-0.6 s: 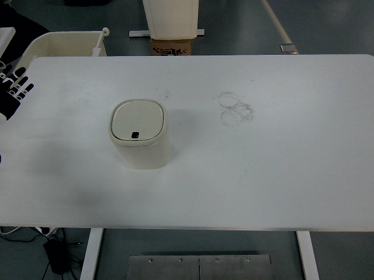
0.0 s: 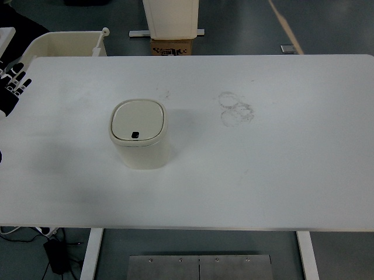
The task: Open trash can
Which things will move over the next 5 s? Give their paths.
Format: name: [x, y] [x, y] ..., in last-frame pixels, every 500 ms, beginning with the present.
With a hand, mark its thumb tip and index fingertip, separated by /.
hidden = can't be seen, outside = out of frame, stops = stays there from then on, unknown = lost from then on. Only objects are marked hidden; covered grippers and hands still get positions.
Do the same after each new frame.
black and white robot hand: [0, 71]/[7, 61] [0, 68]/[9, 59] [0, 65]/[12, 56] [12, 48]/[31, 41] [41, 8]/[76, 7] outside [115, 114]/[147, 58] [118, 143]/[148, 95] [125, 154]/[157, 107] [125, 161]/[156, 114] [125, 161]/[156, 115]

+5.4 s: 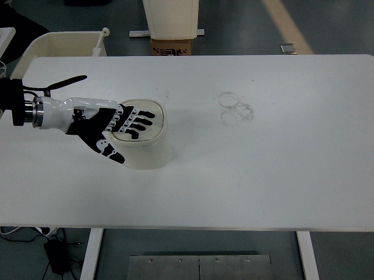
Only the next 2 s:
cream trash can lid: [137, 121] [137, 114] [135, 87] stops
black and white robot hand: [124, 162]/[155, 116] [125, 147]/[156, 101] [117, 65]/[141, 10] outside outside

